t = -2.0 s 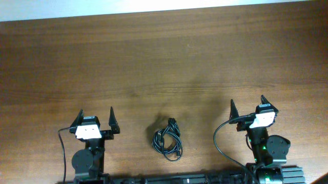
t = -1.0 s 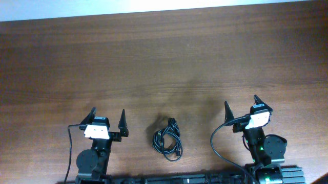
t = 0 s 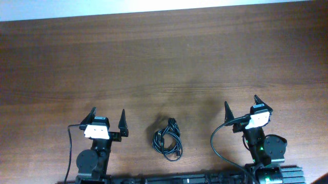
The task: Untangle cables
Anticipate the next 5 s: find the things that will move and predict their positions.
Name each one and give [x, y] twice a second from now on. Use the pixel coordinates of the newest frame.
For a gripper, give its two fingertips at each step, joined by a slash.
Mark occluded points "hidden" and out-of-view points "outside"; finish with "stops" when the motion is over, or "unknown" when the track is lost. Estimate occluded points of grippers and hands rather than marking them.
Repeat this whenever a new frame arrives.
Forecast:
black cable bundle: [168, 140] [168, 140] [168, 140] [168, 140] [168, 140] [168, 140] [168, 140] [169, 130] [172, 114] [181, 72] [186, 63]
robot's left gripper: [96, 108]/[123, 109] [96, 108]/[123, 109] [96, 109]/[123, 111] [91, 107]/[120, 108] [96, 96]/[124, 99] [125, 100]/[146, 112] [148, 110]/[161, 131] [160, 116]/[168, 137] [170, 121]/[170, 122] [170, 64]/[171, 65] [193, 57]/[193, 58]
robot's right gripper: [226, 102]/[253, 96] [227, 102]/[253, 96] [227, 102]/[253, 96] [226, 102]/[253, 96] [226, 102]/[253, 96] [226, 102]/[253, 96] [226, 102]/[253, 96] [226, 102]/[253, 96] [227, 101]/[253, 95] [230, 105]/[258, 97] [220, 89]/[239, 76]

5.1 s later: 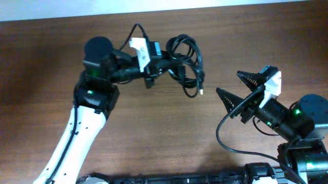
black cable bundle: [186, 63] [191, 71] [212, 55] [214, 44] [196, 49] [181, 70] [197, 90] [205, 92] [200, 70] [201, 53] [205, 60]
robot's left gripper: [184, 58]/[184, 59] [187, 71]/[187, 72] [193, 38]/[194, 39] [213, 46]/[214, 47] [187, 35]/[188, 36] [177, 62]/[177, 64] [197, 88]/[196, 90] [204, 83]/[204, 85] [195, 64]/[195, 66] [194, 47]/[195, 49] [200, 56]/[200, 58]
robot's right gripper: [218, 89]/[236, 73] [210, 110]/[219, 84] [219, 84]/[232, 71] [232, 69]/[232, 69] [227, 69]/[251, 63] [207, 112]/[216, 83] [209, 128]/[210, 104] [210, 112]/[210, 111] [215, 89]/[216, 88] [211, 97]/[221, 78] [215, 85]/[233, 61]

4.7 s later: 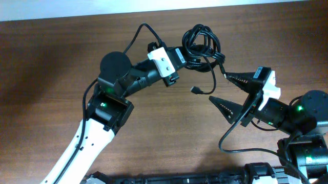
black cable bundle: [203, 52] [206, 66] [209, 73] [211, 74] [214, 75] [209, 69] [204, 70] [202, 79] [200, 87] [198, 86] [199, 78]
robot's left gripper: [196, 47]/[197, 49] [205, 69]/[205, 71] [192, 47]/[203, 85] [206, 70]/[209, 89] [213, 74]/[213, 74] [200, 57]/[201, 59] [184, 37]/[198, 70] [183, 39]/[197, 66] [191, 55]/[200, 90] [201, 69]/[202, 106] [208, 78]/[209, 79]
robot's right gripper: [211, 96]/[224, 74] [214, 84]/[237, 57] [227, 70]/[228, 69] [224, 74]/[224, 73] [225, 73]/[225, 73] [224, 74]/[224, 73] [221, 74]/[221, 74] [209, 101]/[209, 101] [218, 77]/[218, 77] [215, 80]/[216, 80] [209, 94]/[222, 68]

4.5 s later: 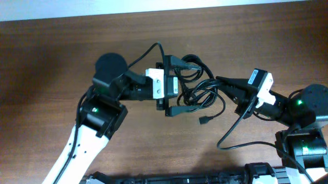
black cable bundle: [198, 86] [199, 78] [200, 71] [200, 63] [202, 67] [198, 63] [197, 62] [206, 71] [208, 72] stops
robot's left gripper: [201, 69]/[202, 106] [208, 78]/[209, 79] [196, 56]/[196, 56] [207, 69]/[208, 70] [208, 72]/[209, 73] [206, 68]/[207, 69] [205, 64]/[205, 65] [221, 78]/[221, 79] [195, 41]/[218, 78] [204, 66]/[204, 66] [198, 58]/[198, 58]
robot's right gripper: [215, 80]/[216, 80] [209, 94]/[222, 68] [221, 73]/[248, 54] [215, 77]/[241, 51] [208, 96]/[224, 65] [210, 91]/[222, 68] [222, 68]/[247, 46] [221, 69]/[241, 50] [220, 72]/[221, 72] [221, 70]/[221, 70] [222, 69]/[222, 69]

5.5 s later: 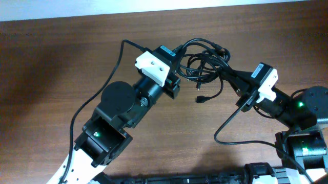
black cable bundle: [206, 64] [216, 64] [214, 64] [213, 66] [212, 64] [210, 70] [206, 91] [202, 112] [199, 120] [198, 110] [197, 91]
robot's left gripper: [182, 47]/[183, 48] [157, 39]/[191, 60] [175, 50]/[192, 64] [184, 57]/[184, 57] [170, 59]/[170, 59] [174, 76]/[174, 76] [140, 64]/[172, 73] [163, 62]/[191, 89] [188, 95]/[199, 132] [198, 105]/[202, 118] [177, 81]/[177, 81]
robot's right gripper: [222, 69]/[222, 69] [226, 65]/[226, 65] [224, 65]/[224, 65] [222, 69]/[222, 69] [226, 61]/[226, 61] [229, 57]/[229, 57] [234, 53]/[234, 53] [210, 101]/[210, 101] [208, 102]/[208, 102] [208, 90]/[208, 90] [209, 86]/[209, 86]

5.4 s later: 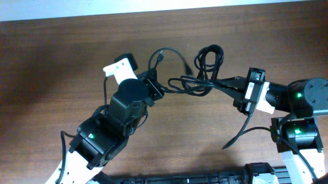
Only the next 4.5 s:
black cable bundle: [196, 76] [193, 87] [198, 87] [199, 89] [198, 84] [199, 76] [209, 74] [216, 76] [219, 72] [217, 75]
robot's left gripper: [153, 70]/[153, 70] [123, 82]/[147, 67] [168, 69]/[196, 86] [161, 68]/[190, 92] [185, 74]/[206, 94] [197, 76]/[197, 76] [201, 78]/[201, 78] [206, 81]/[206, 81] [210, 86]/[210, 86] [202, 83]/[202, 83]
robot's right gripper: [209, 82]/[209, 82] [210, 79]/[210, 79] [210, 81]/[210, 81] [209, 76]/[209, 76] [208, 79]/[208, 79] [215, 83]/[231, 47] [238, 80]/[246, 56] [222, 87]/[222, 72] [227, 75]/[227, 75] [242, 67]/[242, 65]

